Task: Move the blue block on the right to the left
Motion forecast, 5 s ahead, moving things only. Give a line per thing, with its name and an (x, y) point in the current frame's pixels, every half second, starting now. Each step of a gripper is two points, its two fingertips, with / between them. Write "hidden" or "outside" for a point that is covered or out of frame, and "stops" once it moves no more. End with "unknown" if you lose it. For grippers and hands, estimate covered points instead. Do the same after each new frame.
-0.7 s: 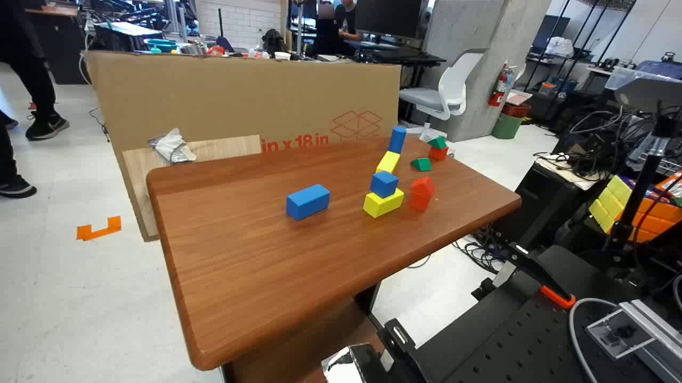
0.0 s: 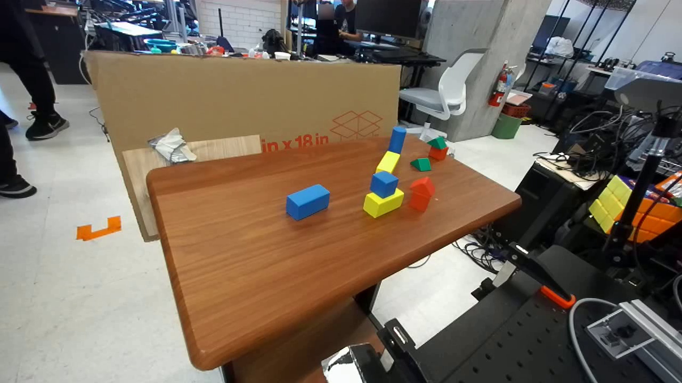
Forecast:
blue cylinder block: (397, 139) (397, 139) (397, 139) (397, 139) (397, 139) (397, 139) (397, 139) (397, 139) (397, 139) (396, 138) (370, 119)
black robot gripper: outside outside outside (470, 4)/(497, 16) (433, 43)/(463, 51) (404, 79)/(435, 82) (390, 106)/(421, 106) (387, 123)/(414, 121) (391, 132)/(410, 129) (393, 139)/(404, 135) (367, 119)/(380, 116)

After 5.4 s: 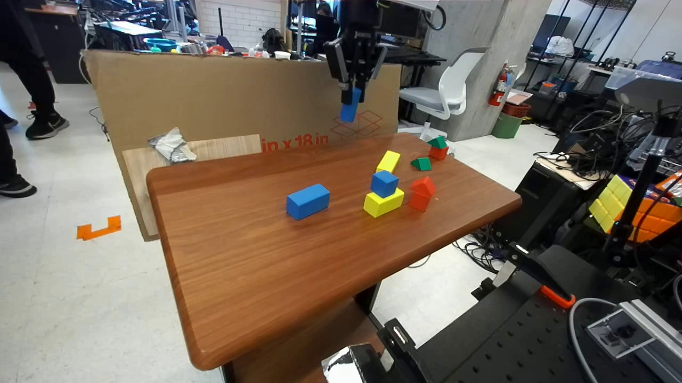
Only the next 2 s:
blue cylinder block: (350, 104) (332, 129) (329, 149) stops
black robot gripper: (346, 103)/(360, 100) (328, 127)/(340, 123) (325, 147)/(337, 142) (320, 138)/(338, 132) (309, 106)/(342, 98)

